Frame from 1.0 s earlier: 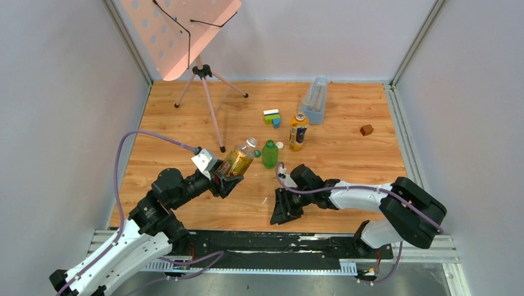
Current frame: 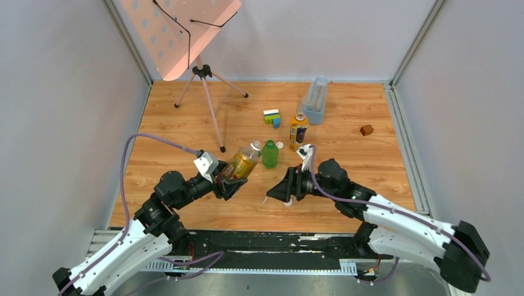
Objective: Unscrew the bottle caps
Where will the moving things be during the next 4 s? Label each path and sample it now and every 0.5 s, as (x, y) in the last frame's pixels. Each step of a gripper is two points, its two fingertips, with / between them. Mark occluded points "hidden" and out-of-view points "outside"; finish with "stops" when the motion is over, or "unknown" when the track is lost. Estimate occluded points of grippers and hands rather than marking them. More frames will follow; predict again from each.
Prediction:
clear bottle of amber tea: (242, 163) (256, 172) (257, 175) (257, 173) (259, 172) (262, 172) (283, 167) (300, 163) (300, 163)
robot's left gripper: (237, 165)/(247, 178) (253, 170)/(260, 186) (255, 173)/(261, 189) (255, 172)/(262, 187) (254, 168)/(262, 183) (252, 165)/(263, 185) (241, 162)/(257, 178) (222, 158)/(243, 166) (209, 159)/(232, 163)
robot's right gripper: (267, 193)/(277, 190) (269, 150)/(282, 148) (264, 155)/(271, 155) (268, 157)/(274, 157) (271, 157)/(275, 156) (278, 158)/(284, 157) (301, 154)/(309, 152) (302, 157)/(310, 154) (297, 158)/(314, 153)

